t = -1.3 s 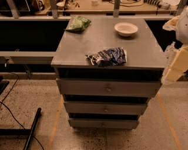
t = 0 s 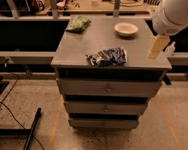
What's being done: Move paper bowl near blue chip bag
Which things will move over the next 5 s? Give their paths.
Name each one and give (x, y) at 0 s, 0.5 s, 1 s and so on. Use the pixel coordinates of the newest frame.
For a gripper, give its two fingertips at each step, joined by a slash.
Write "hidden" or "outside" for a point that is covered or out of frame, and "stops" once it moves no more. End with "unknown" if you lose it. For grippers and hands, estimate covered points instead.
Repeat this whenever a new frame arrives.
robot gripper: (148, 10)/(151, 58) (150, 3)/(153, 50) (150, 2)/(152, 48) (152, 1)/(154, 43) (151, 1)/(154, 38) (146, 5)/(149, 38) (142, 10)/(145, 37) (138, 14)/(141, 36) (136, 16)/(138, 38) (134, 20)/(137, 38) (133, 24)/(135, 35)

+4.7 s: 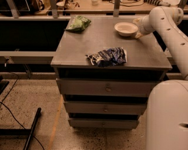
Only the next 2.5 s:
white paper bowl: (126, 29) (127, 28) (125, 25) (121, 26) (114, 34) (110, 42)
robot gripper: (133, 21)/(136, 37) (133, 26)/(135, 33) (132, 26)/(133, 30) (128, 27)/(129, 31) (123, 34)/(124, 38) (116, 40)/(120, 48)

